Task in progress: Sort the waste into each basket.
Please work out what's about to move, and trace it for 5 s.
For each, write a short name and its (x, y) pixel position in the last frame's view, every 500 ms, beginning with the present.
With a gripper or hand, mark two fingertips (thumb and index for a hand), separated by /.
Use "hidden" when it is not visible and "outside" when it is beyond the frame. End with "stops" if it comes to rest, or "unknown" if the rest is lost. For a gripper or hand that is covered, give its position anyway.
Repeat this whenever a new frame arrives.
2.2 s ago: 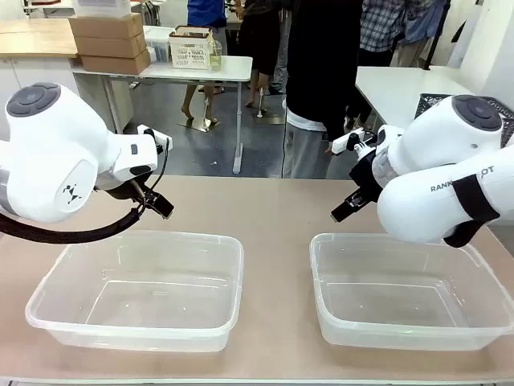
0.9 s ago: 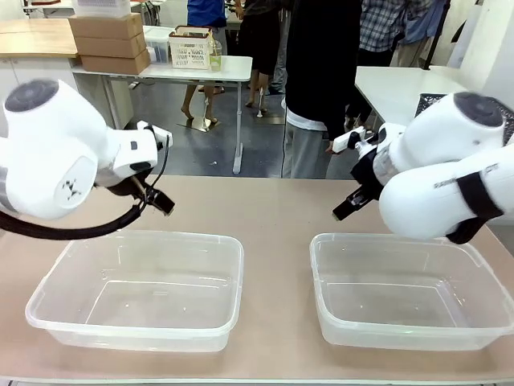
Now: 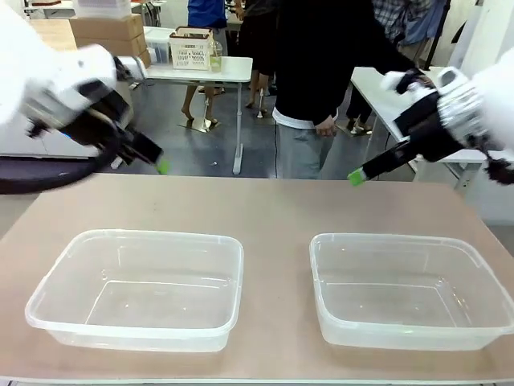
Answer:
dark gray perforated basket: (467, 125) (449, 134) (426, 171) (419, 191) stops
crushed black can: hidden (450, 150) (437, 179) (430, 199) (430, 199) (430, 199) (430, 197) (430, 194) (423, 192) (415, 190) (404, 189)
crushed red can: hidden (411, 139) (400, 165) (393, 183) (394, 183) hidden hidden (418, 195) (418, 194) stops
crushed red can: hidden (466, 155) (449, 192) (438, 217) (438, 218) (438, 218) (437, 217) (435, 214) (433, 212) (432, 210) (431, 206)
plastic bottle with blue cap: hidden (430, 150) (418, 180) (410, 201) stops
clear plastic cup: hidden (426, 125) (418, 150) (414, 167) (415, 168) hidden hidden hidden hidden hidden hidden
hand on the left: (334, 129)/(331, 135) (309, 136)/(308, 144) (285, 148)/(283, 156) (277, 162)/(273, 171) outside (410, 177)/(412, 194) (414, 181)/(415, 198) (422, 190)/(417, 205) (422, 190)/(413, 202) (417, 183)/(410, 195) (412, 175)/(406, 187)
hand on the right: (422, 88)/(430, 92) (426, 106)/(435, 108) (427, 140)/(439, 140) (442, 149)/(460, 157) (423, 152)/(437, 164) (420, 183)/(437, 195) (431, 193)/(449, 205) (436, 193)/(453, 207) (431, 191)/(447, 207) (425, 189)/(439, 208) (419, 182)/(431, 199)
robot's left gripper: (164, 173)/(134, 161) (23, 62)/(28, 97) (40, 70)/(41, 103) (30, 68)/(31, 101) (40, 137)/(24, 149) (33, 227)/(7, 208) (32, 217)/(4, 202) (48, 241)/(8, 229) (56, 244)/(15, 232) (75, 281)/(31, 273) (65, 289)/(60, 288)
robot's right gripper: (375, 170)/(351, 181) (476, 168)/(493, 143) (463, 171)/(478, 145) (473, 172)/(488, 147) (363, 168)/(360, 137) (255, 225)/(227, 208) (256, 241)/(220, 231) (267, 253)/(222, 256) (272, 255)/(228, 258) (275, 282)/(231, 281) (256, 291)/(250, 291)

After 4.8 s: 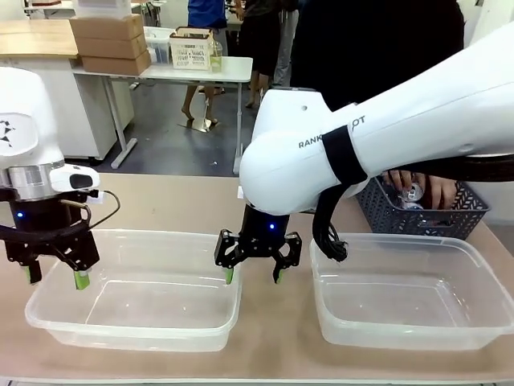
clear plastic bin: (140, 289) (146, 290) (154, 286) (158, 261) (183, 226) (234, 227) (284, 232) (309, 246) stops
crushed black can: (410, 189) (396, 190) (395, 190) (395, 189) (395, 188) (397, 190) (398, 191) hidden hidden (376, 151) (341, 129)
crushed red can: (418, 191) (419, 189) (420, 182) (420, 191) (413, 189) (418, 191) (425, 194) (432, 198) stops
crushed red can: (432, 209) (430, 201) (428, 199) (430, 204) (433, 208) (434, 209) (434, 211) (434, 213) stops
hand on the left: (414, 179)/(408, 191) (410, 170)/(403, 183) outside (417, 172)/(409, 190) (404, 169)/(403, 185) (415, 179)/(416, 197) (423, 187)/(426, 207) outside (388, 157)/(381, 171) (376, 137)/(370, 154) (344, 118)/(336, 143)
hand on the right: (422, 187)/(434, 208) (415, 173)/(426, 186) (424, 166)/(440, 175) (419, 165)/(437, 182) (413, 167)/(423, 184) (412, 159)/(423, 178) (415, 158)/(427, 177) (428, 175)/(438, 188) outside outside outside
robot's left gripper: (73, 292)/(47, 288) (83, 273)/(61, 272) (81, 271)/(77, 271) (74, 250)/(70, 250) (85, 210)/(80, 210) (93, 217)/(89, 217) (192, 215)/(187, 217) (214, 232)/(209, 233) stops
robot's right gripper: (265, 287)/(238, 286) (265, 292)/(241, 291) (253, 292)/(249, 292) (262, 264)/(259, 264) (297, 217)/(293, 217) (296, 225)/(292, 225) (376, 224)/(373, 223) (396, 242)/(393, 241) stops

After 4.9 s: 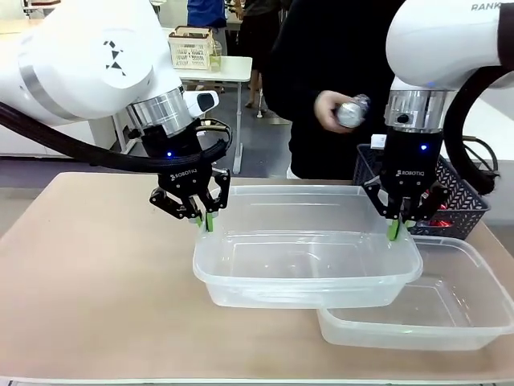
crushed black can: (352, 111) (296, 201) (258, 240) (257, 249) (241, 248) (238, 248) stops
crushed red can: (430, 197) (426, 189) (388, 134) (320, 154) (299, 229) (297, 246) (293, 246) (288, 246) (288, 246) (279, 246) (278, 246)
crushed red can: (434, 216) (434, 216) (434, 216) (434, 216) (434, 216) (425, 204) (373, 162) (310, 113) (331, 228) (327, 248) (327, 248)
hand on the left: (356, 101)/(351, 127) (295, 187)/(275, 207) (368, 123)/(358, 147) (321, 140)/(312, 166) (304, 152)/(300, 166) (313, 141)/(315, 151) (311, 124)/(314, 143) (305, 107)/(309, 138) (333, 204)/(320, 222) (267, 140)/(263, 155) (264, 137)/(260, 152)
hand on the right: outside (426, 172)/(439, 178) (395, 128)/(405, 138) (423, 179)/(437, 192) (433, 198)/(447, 209) (426, 197)/(437, 216) (402, 163)/(412, 179) (374, 121)/(383, 132) outside outside (384, 112)/(380, 129)

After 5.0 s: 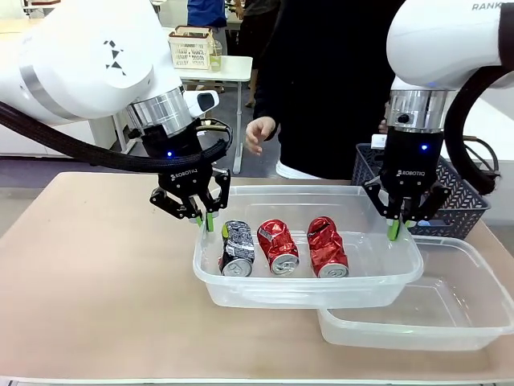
clear plastic bin: (306, 245) (304, 239) (274, 183) (275, 182) (276, 182) (276, 181) (272, 177) (273, 175) (272, 175) (268, 174) (254, 175)
crushed black can: (237, 249) (236, 243) (216, 188) (217, 188) (218, 188) (219, 187) (221, 182) (224, 180) (223, 179) (221, 179) (213, 177)
crushed red can: (278, 246) (277, 241) (251, 185) (255, 184) (258, 182) (260, 180) (259, 176) (260, 174) (259, 174) (257, 173) (245, 174)
crushed red can: (327, 248) (325, 243) (292, 184) (293, 183) (293, 182) (294, 181) (291, 178) (291, 176) (289, 175) (287, 175) (277, 176)
hand on the left: (264, 137)/(260, 152) (234, 121)/(255, 155) (212, 122)/(230, 172) (212, 125)/(233, 171) (211, 129)/(236, 170) (211, 131)/(238, 168) (211, 130)/(240, 163) (213, 130)/(241, 162) (212, 129)/(240, 162) (210, 129)/(239, 161) (203, 129)/(225, 161)
hand on the right: (384, 112)/(380, 129) (351, 122)/(324, 162) (329, 131)/(308, 174) (328, 131)/(308, 174) (328, 131)/(309, 175) (326, 131)/(309, 175) (324, 131)/(306, 171) (323, 130)/(306, 168) (322, 130)/(305, 167) (321, 130)/(304, 167) (314, 131)/(298, 168)
robot's left gripper: (213, 230)/(209, 231) (212, 224)/(208, 225) (198, 171)/(194, 172) (196, 170)/(192, 171) (196, 171)/(192, 172) (209, 162)/(175, 173) (201, 139)/(161, 153) (188, 117)/(145, 136) (189, 116)/(147, 136) (189, 116)/(147, 135) (252, 130)/(204, 150)
robot's right gripper: (397, 240)/(393, 240) (393, 234)/(389, 234) (351, 177)/(348, 177) (346, 172)/(344, 172) (348, 172)/(346, 172) (364, 166)/(332, 166) (370, 148)/(333, 132) (381, 135)/(347, 113) (381, 138)/(348, 117) (380, 136)/(347, 115) (472, 157)/(442, 137)

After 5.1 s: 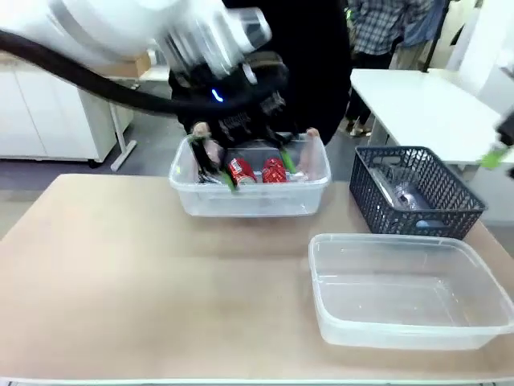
clear plastic bin: (251, 175) (170, 162) (104, 179) (82, 194) stops
clear plastic bin: (410, 291) (410, 291) (410, 291) (410, 291) (410, 291) (409, 291) (409, 291) (411, 288) (413, 288) (419, 286) (378, 257)
crushed black can: (210, 177) (160, 153) (122, 161) (111, 174) (111, 174) (111, 174) (111, 174) (111, 174) (111, 174) (111, 174) hidden
crushed red can: (243, 174) (175, 157) (124, 173) (106, 191) stops
crushed red can: (275, 176) (177, 173) (104, 193) (82, 208) stops
plastic bottle with blue cap: (411, 201) (411, 201) (411, 201) (411, 201) (411, 201) (414, 201) (419, 200) (424, 199) (422, 191) (424, 193) (424, 198)
flat clear plastic package: (390, 191) (390, 191) (390, 191) (390, 191) (390, 191) (393, 192) (396, 195) (400, 198) (402, 199) (402, 199) hidden
hand on the left: (201, 129)/(222, 162) (151, 130)/(147, 146) (124, 146)/(110, 154) (155, 166)/(146, 171) outside outside outside (411, 186)/(398, 195) (418, 189)/(408, 199) (420, 198)/(409, 207) (419, 179)/(410, 190)
hand on the right: (312, 132)/(297, 169) (240, 143)/(226, 171) outside outside outside outside outside (421, 179)/(442, 194) (414, 170)/(437, 187) (415, 164)/(436, 184) (420, 172)/(442, 187)
robot's left gripper: (283, 160)/(232, 177) (359, 292)/(297, 297) (349, 267)/(291, 274) (333, 276)/(284, 283) (342, 289)/(293, 295) (346, 286)/(298, 292) (338, 297)/(303, 300) (324, 297)/(315, 298) (323, 295)/(320, 295) (321, 284)/(318, 284) (274, 262)/(270, 263)
robot's right gripper: (507, 174)/(477, 158) outside outside outside/(493, 289) outside/(487, 289) (482, 297)/(455, 296) (470, 293)/(466, 293) (482, 269)/(471, 269) (478, 269)/(474, 269) (510, 279)/(505, 279) (488, 248)/(483, 248)

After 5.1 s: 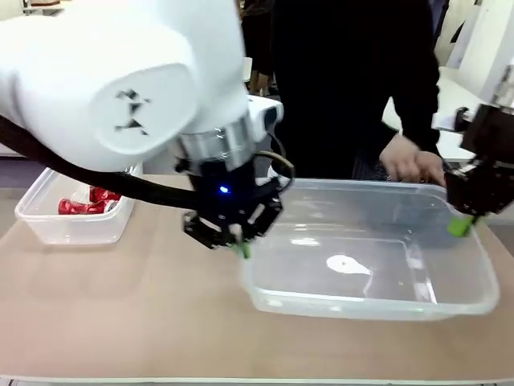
clear plastic bin: (368, 249) (317, 242) (292, 229) (267, 216) (255, 214) (252, 220) stops
plastic bottle with blue cap: (424, 199) (423, 200) (422, 199) (420, 197) (417, 195) (414, 194) (403, 170) (365, 140) (266, 153) (288, 229) (274, 236)
clear plastic cup: hidden hidden hidden (402, 189) (401, 190) (400, 191) (399, 192) (398, 192) (397, 190) (365, 145) (320, 83)
hand on the left: (418, 175)/(410, 186) outside outside (406, 195)/(393, 202) (410, 194)/(398, 199) (416, 191)/(406, 195) (386, 173)/(378, 182) (341, 113)/(344, 133) (274, 137)/(252, 162) (300, 147)/(291, 179) (304, 71)/(314, 109)
hand on the right: (421, 174)/(443, 187) (426, 184)/(446, 199) (416, 176)/(438, 193) (406, 168)/(430, 187) (403, 165)/(428, 185) (404, 164)/(430, 186) (408, 155)/(430, 178) (412, 145)/(408, 170) (381, 178)/(413, 192) (357, 130)/(381, 140) (320, 75)/(338, 87)
robot's left gripper: (251, 255)/(247, 256) (210, 255)/(206, 256) (199, 236)/(195, 237) (170, 210)/(167, 210) (172, 220)/(168, 221) (166, 223)/(162, 223) stops
robot's right gripper: (463, 236)/(459, 236) (403, 219)/(399, 219) (385, 211)/(381, 211) (334, 191)/(330, 191) (331, 206)/(327, 206) stops

